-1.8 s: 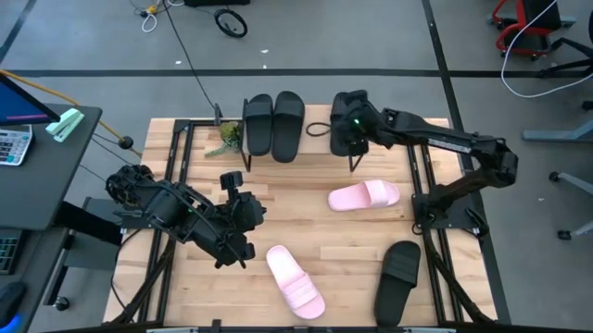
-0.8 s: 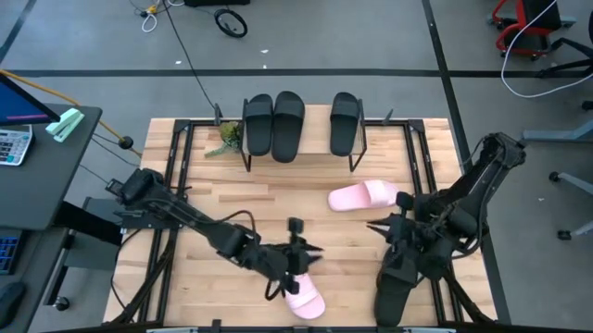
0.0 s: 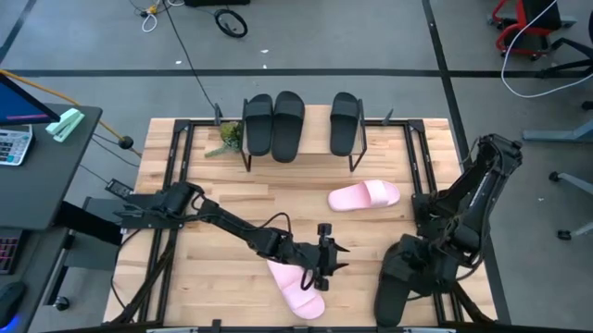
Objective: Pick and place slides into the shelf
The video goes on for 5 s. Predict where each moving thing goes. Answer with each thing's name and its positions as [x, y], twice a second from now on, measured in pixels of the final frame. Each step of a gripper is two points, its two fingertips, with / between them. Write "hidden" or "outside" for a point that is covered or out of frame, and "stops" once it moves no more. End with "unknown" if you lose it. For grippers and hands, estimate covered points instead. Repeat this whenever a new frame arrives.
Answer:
black slide sandal: [397, 283] [397, 283] [397, 283] [397, 283] [398, 282] [399, 277] [397, 265] [383, 259] [352, 237] [343, 221] [334, 218]
robot's left gripper: [349, 252]/[348, 264] [349, 243]/[349, 255] [349, 234]/[350, 246] [350, 213]/[352, 224] [346, 212]/[348, 221] [344, 210]/[345, 217] [343, 211]/[344, 218] [342, 247]/[342, 252] [336, 264]/[333, 274] [338, 241]/[334, 256] [337, 236]/[334, 249]
robot's right gripper: [408, 266]/[408, 266] [407, 266]/[407, 265] [381, 303]/[381, 300] [393, 280]/[393, 278] [396, 277]/[397, 268] [401, 265]/[401, 257] [399, 248]/[399, 248] [388, 240]/[388, 239] [357, 218]/[357, 218] [347, 205]/[347, 205] [338, 202]/[338, 202]

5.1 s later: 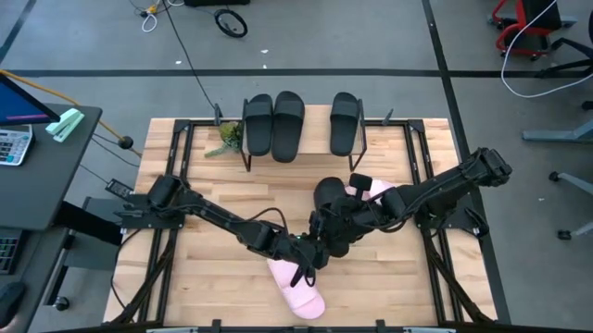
black slide sandal: [332, 217] [325, 211] [319, 204] [320, 177] [322, 144] [323, 132] stops
robot's left gripper: [338, 234]/[335, 247] [332, 242]/[331, 247] [323, 228]/[323, 231] [335, 200]/[334, 202] [334, 166]/[332, 168] [319, 155]/[316, 157] [313, 156]/[310, 159] [320, 159]/[316, 161] [324, 153]/[320, 157] [324, 146]/[317, 157] [320, 144]/[315, 153]
robot's right gripper: [336, 203]/[336, 203] [337, 204]/[337, 204] [366, 212]/[366, 211] [368, 218]/[368, 217] [365, 231]/[365, 229] [367, 231]/[367, 225] [366, 230]/[367, 225] [367, 230]/[367, 225] [367, 230]/[367, 225] [367, 230]/[367, 225] [358, 215]/[358, 213]

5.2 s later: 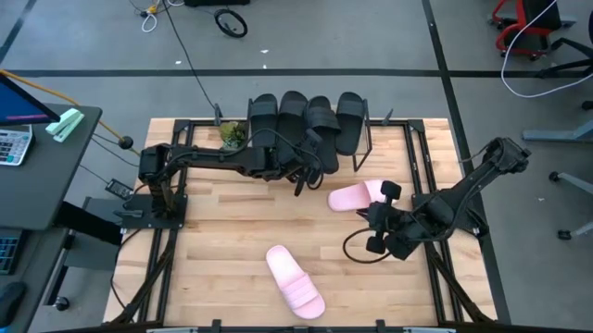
black slide sandal: [323, 135] [321, 124] [320, 119] [321, 125] stops
robot's left gripper: [319, 146]/[316, 151] [319, 140]/[315, 143] [319, 135]/[316, 138] [322, 145]/[318, 148] [321, 140]/[314, 149] [313, 134]/[306, 146] [300, 148]/[295, 159] [267, 161]/[268, 165] [271, 140]/[272, 140] [298, 122]/[298, 122] [302, 112]/[302, 112]
robot's right gripper: [357, 212]/[358, 211] [358, 212]/[358, 210] [358, 212]/[358, 210] [358, 211]/[358, 210] [358, 212]/[358, 210] [358, 212]/[358, 210] [358, 212]/[358, 210] [354, 201]/[355, 200] [336, 189]/[336, 188] [330, 165]/[331, 164] [334, 143]/[335, 143]

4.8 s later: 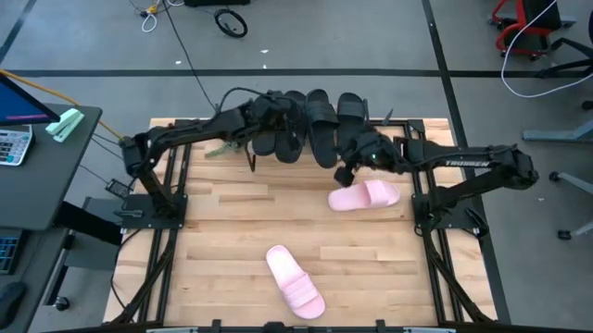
robot's right gripper: [332, 150]/[332, 150] [331, 145]/[331, 145] [328, 139]/[328, 139] [328, 137]/[328, 137] [328, 135]/[328, 135] [317, 122]/[317, 122] [306, 121]/[306, 121] [319, 125]/[319, 125] [338, 127]/[338, 127] [332, 124]/[332, 124] [315, 131]/[315, 131]

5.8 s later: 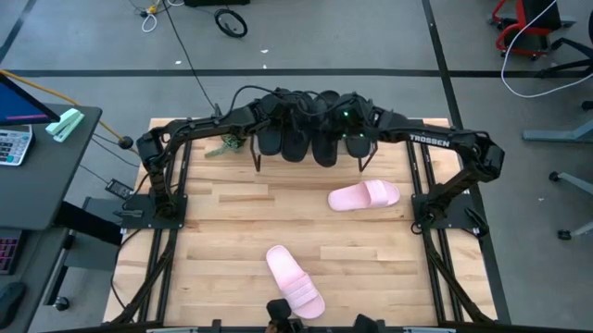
robot's left gripper: [305, 115]/[305, 115] [304, 115]/[304, 115] [302, 116]/[302, 116] [306, 117]/[306, 117] [303, 113]/[303, 113] [313, 113]/[313, 113] [316, 99]/[316, 99] [329, 97]/[329, 97] [339, 108]/[339, 108] [329, 107]/[329, 107] [326, 110]/[326, 110]
robot's right gripper: [318, 127]/[318, 127] [324, 129]/[324, 129] [331, 130]/[331, 130] [326, 127]/[326, 127] [326, 122]/[326, 122] [355, 127]/[355, 127] [359, 130]/[359, 130] [361, 131]/[361, 131] [362, 134]/[362, 134] [361, 141]/[361, 141] [358, 143]/[358, 143]

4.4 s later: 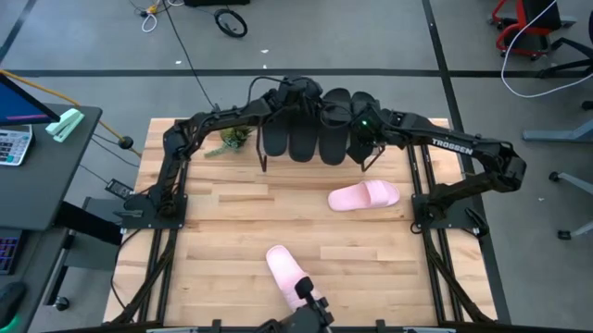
robot's left gripper: [331, 106]/[331, 106] [327, 110]/[327, 110] [325, 110]/[325, 110] [327, 111]/[327, 111] [327, 111]/[327, 111] [325, 107]/[325, 107] [308, 102]/[308, 102] [294, 180]/[294, 181] [281, 193]/[281, 194] [280, 203]/[280, 205] [280, 203]/[281, 205]
robot's right gripper: [362, 142]/[362, 142] [359, 143]/[359, 143] [351, 141]/[351, 141] [342, 113]/[342, 113] [336, 121]/[336, 121] [339, 124]/[339, 124] [344, 115]/[344, 115] [354, 186]/[354, 186] [354, 220]/[354, 220] [356, 222]/[356, 217] [354, 200]/[358, 195]

